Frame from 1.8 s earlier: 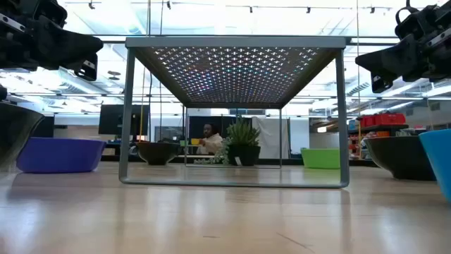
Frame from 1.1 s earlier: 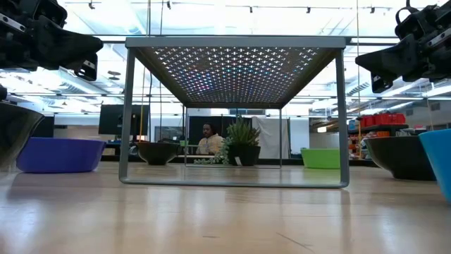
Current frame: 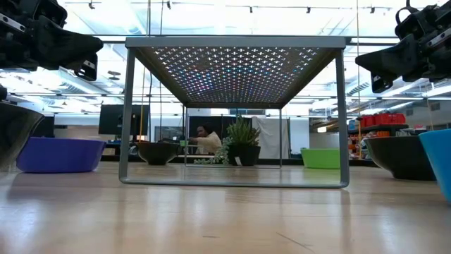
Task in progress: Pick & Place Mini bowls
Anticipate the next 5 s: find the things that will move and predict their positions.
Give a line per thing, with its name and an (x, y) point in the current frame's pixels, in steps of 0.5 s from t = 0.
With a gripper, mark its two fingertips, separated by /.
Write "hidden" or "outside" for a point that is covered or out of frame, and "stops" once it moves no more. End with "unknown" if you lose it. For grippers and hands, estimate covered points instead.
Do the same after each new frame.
robot's right gripper: (357, 60)/(357, 60) (357, 60)/(357, 60) (357, 60)/(357, 60) (357, 60)/(357, 60) (357, 60)/(357, 60) (359, 37)/(359, 38) outside outside outside outside outside

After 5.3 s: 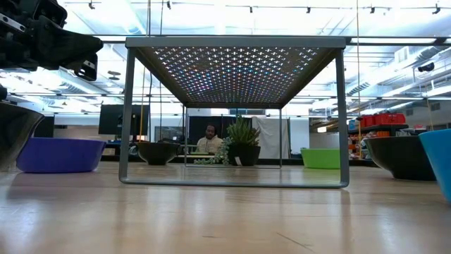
robot's right gripper: outside outside outside outside (321, 8)/(321, 8) (316, 35)/(316, 35) (324, 73)/(324, 73) (324, 98)/(324, 98) (323, 119)/(322, 119) (321, 127)/(317, 127) (331, 140)/(326, 140)

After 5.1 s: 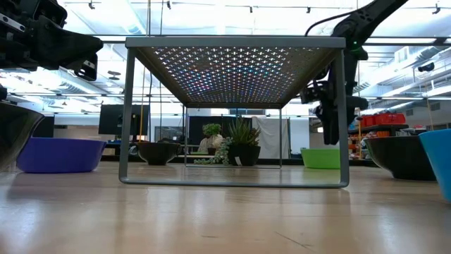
green plastic bowl: (323, 158) (323, 158) (323, 158) (324, 158) (326, 154) (333, 136) (323, 107) (308, 73) (292, 53) (283, 38) (263, 19)
robot's right gripper: (330, 143)/(325, 142) (330, 153)/(326, 151) (329, 154)/(327, 152) (328, 153)/(328, 153) (328, 150)/(328, 150) (337, 131)/(337, 131) (326, 99)/(326, 99) (314, 64)/(314, 64) (310, 44)/(310, 44) (307, 38)/(307, 38) (289, 7)/(289, 7)

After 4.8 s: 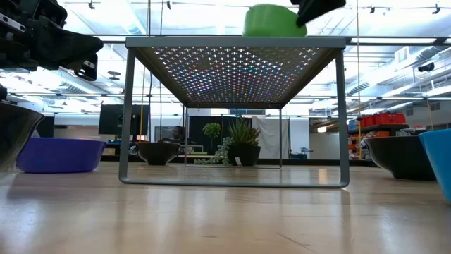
green plastic bowl: (274, 29) (246, 5) (241, 5) (247, 18) (247, 30) (246, 35) (242, 39) stops
robot's right gripper: (298, 26)/(298, 26) outside outside (285, 14)/(285, 14) (289, 31)/(289, 31) (290, 33)/(287, 33) (285, 35)/(279, 34) (288, 19)/(277, 17) outside (325, 21)/(316, 23) (357, 62)/(352, 64)

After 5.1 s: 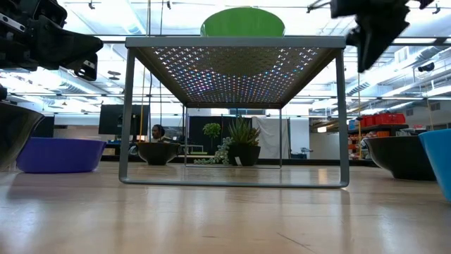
robot's right gripper: (362, 69)/(358, 72) (396, 90)/(392, 93) (395, 110)/(392, 113) (408, 120)/(408, 123) (394, 122)/(397, 127) (398, 138)/(402, 142) (403, 145)/(406, 149) (403, 146)/(404, 148) (403, 146)/(404, 147) (404, 146)/(404, 146) (398, 138)/(398, 138)

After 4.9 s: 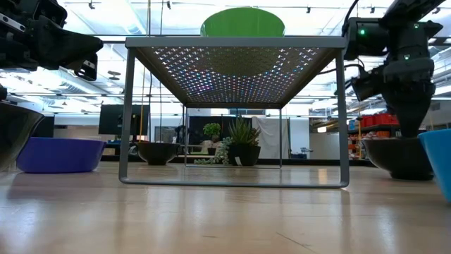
black bowl with patterned interior: (409, 157) (399, 151) (399, 138) (383, 102) (358, 58) (322, 36) (283, 31) (272, 36) (261, 40) (252, 47) (248, 63)
robot's right gripper: (402, 143)/(402, 143) (393, 129)/(393, 129) (395, 123)/(395, 123) (372, 85)/(372, 85) (360, 54)/(360, 54) (329, 34)/(329, 34) (296, 30)/(296, 30) (277, 33)/(277, 33) (268, 45)/(268, 45) (261, 57)/(261, 57) (263, 69)/(263, 69)

